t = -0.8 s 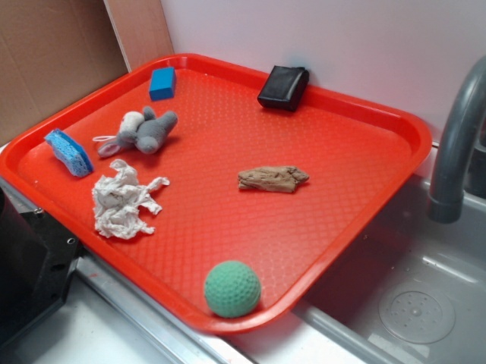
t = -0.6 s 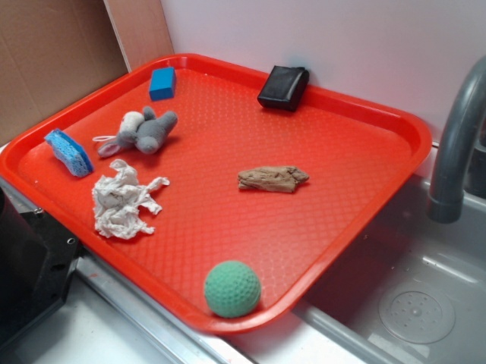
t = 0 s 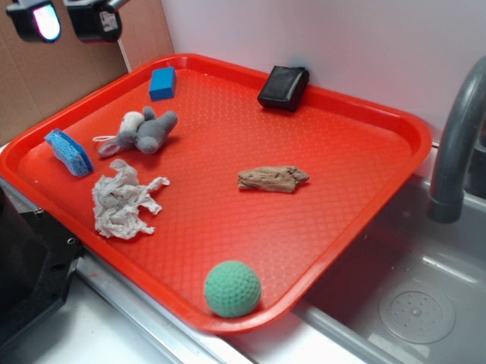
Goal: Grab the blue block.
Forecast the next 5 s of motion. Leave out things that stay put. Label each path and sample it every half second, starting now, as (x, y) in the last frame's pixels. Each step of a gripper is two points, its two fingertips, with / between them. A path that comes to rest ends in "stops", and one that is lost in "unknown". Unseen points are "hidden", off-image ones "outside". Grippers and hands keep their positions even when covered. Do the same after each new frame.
blue block: (163, 83) (163, 83) (163, 83) (163, 83) (163, 83) (163, 83) (163, 83) (169, 71) (173, 66) stops
robot's right gripper: (59, 41)/(109, 41) (87, 79)/(137, 66) (93, 87)/(143, 75) (125, 97)/(171, 86) (141, 99)/(187, 88) (152, 100)/(197, 89) (161, 91)/(206, 79) (171, 95)/(204, 88) (178, 91)/(193, 88) (157, 84)/(186, 77) (149, 76)/(193, 63)

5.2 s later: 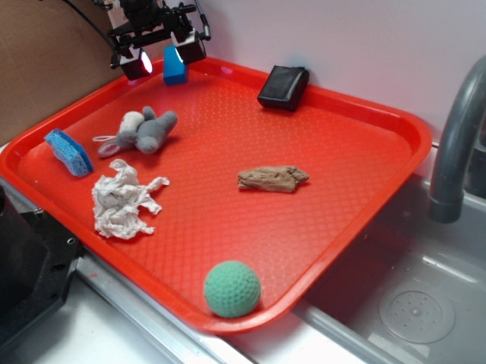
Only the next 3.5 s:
blue block: (175, 66) (175, 66) (177, 65) (175, 65) (172, 65) (126, 50) (80, 34) (43, 22)
robot's right gripper: (151, 75)/(194, 62) (163, 78)/(204, 62) (166, 84)/(207, 70) (167, 83)/(208, 70) (171, 82)/(202, 73) (164, 85)/(195, 78) (88, 58)/(125, 53) (55, 38)/(88, 33)

